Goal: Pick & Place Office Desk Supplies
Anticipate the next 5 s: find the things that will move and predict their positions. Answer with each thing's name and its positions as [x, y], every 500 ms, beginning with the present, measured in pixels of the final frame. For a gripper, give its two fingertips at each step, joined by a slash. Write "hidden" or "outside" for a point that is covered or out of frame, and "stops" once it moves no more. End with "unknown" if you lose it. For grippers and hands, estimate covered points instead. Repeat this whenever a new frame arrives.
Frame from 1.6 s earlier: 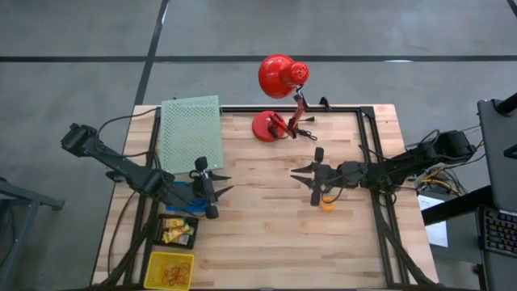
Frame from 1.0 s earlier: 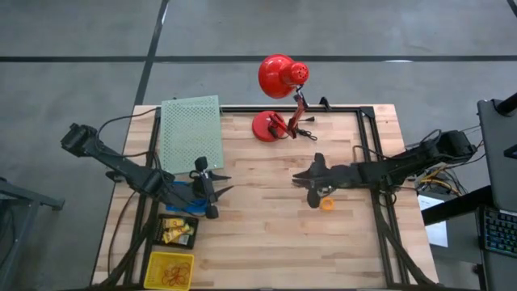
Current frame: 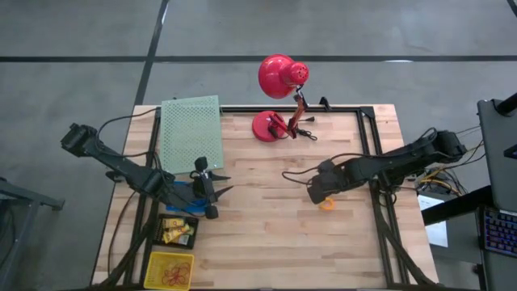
black tape roll: hidden hidden hidden hidden hidden hidden [271, 190] [250, 204] [237, 213] [231, 216] [228, 216]
robot's right gripper: [322, 189]/[324, 188] [319, 189]/[323, 187] [316, 189]/[323, 186] [316, 190]/[319, 188] [315, 189]/[316, 189] [300, 184]/[301, 184] [265, 194]/[265, 193] [247, 209]/[247, 208] [235, 220]/[235, 219] [227, 221]/[227, 221] [227, 221]/[227, 220]

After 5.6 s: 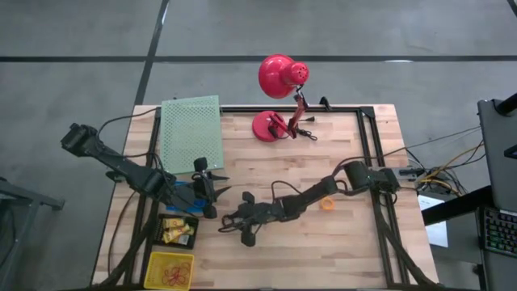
robot's left gripper: [230, 178]/[231, 187] [230, 179]/[231, 187] [229, 178]/[231, 187] [229, 178]/[230, 186] [228, 178]/[229, 186] [228, 178]/[229, 186] [228, 178]/[229, 186] [224, 184]/[225, 192] [224, 197]/[225, 205] [227, 205]/[227, 213] [228, 210]/[228, 217]
robot's right gripper: [227, 224]/[227, 218] [228, 222]/[229, 213] [255, 206]/[255, 198] [281, 193]/[281, 186] stops

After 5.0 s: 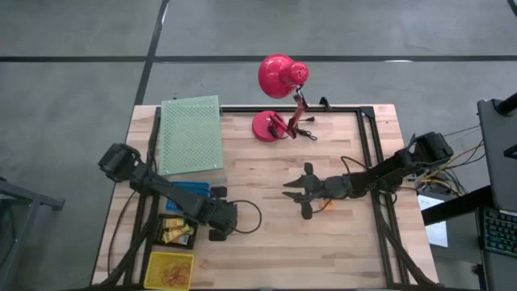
robot's left gripper: [228, 210]/[228, 217] [228, 212]/[228, 219] [228, 214]/[228, 216] [229, 211]/[229, 212] [223, 198]/[224, 199] [196, 188]/[197, 188] [186, 198]/[187, 199] [185, 199]/[190, 201] [184, 199]/[192, 202] [197, 189]/[204, 195] [234, 171]/[237, 181]

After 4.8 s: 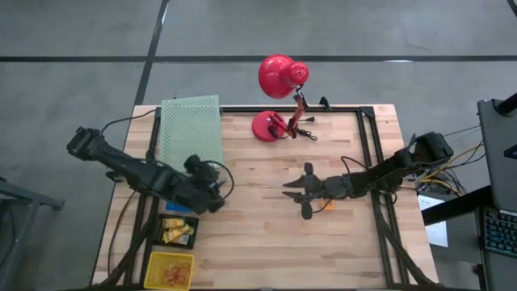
robot's left gripper: [219, 173]/[224, 181] [240, 169]/[241, 180] [216, 163]/[214, 174] [215, 163]/[213, 174] [215, 166]/[213, 177] [215, 167]/[213, 178] stops
robot's right gripper: [282, 192]/[283, 186] [282, 192]/[283, 186] [282, 192]/[283, 186] [282, 192]/[283, 186] [281, 191]/[282, 186] [277, 190]/[278, 184] [273, 188]/[274, 183] [273, 188]/[274, 183] [269, 192]/[269, 185] [288, 194]/[291, 189] [305, 202]/[314, 197]

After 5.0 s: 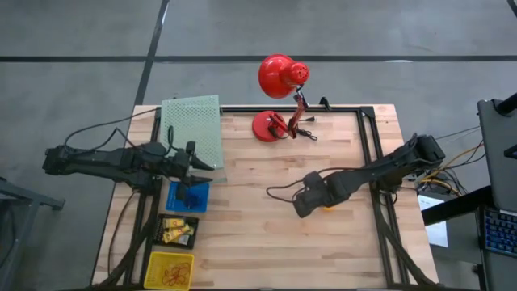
orange tape roll: [327, 203] hidden hidden hidden hidden hidden [266, 191] [263, 190] [250, 198] [230, 205] [215, 207]
robot's right gripper: [306, 202]/[315, 197] [314, 211]/[323, 207] [316, 211]/[325, 207] [320, 209]/[324, 207] [320, 208]/[320, 208] [299, 200]/[300, 199] [265, 196]/[265, 195] [260, 197]/[260, 196] [247, 206]/[247, 205] [228, 211]/[228, 210] [212, 209]/[212, 208]

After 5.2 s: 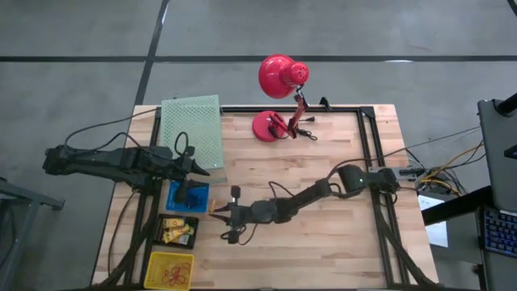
orange tape roll: [212, 207] [207, 201] [197, 198] stops
robot's right gripper: [210, 212]/[210, 211] [204, 206]/[204, 205] [194, 203]/[194, 203] [191, 203]/[191, 203] [193, 203]/[193, 201] [193, 204]/[193, 200] [193, 205]/[193, 200] [191, 204]/[192, 199] [193, 206]/[194, 201] [194, 210]/[195, 204] [200, 215]/[200, 209]

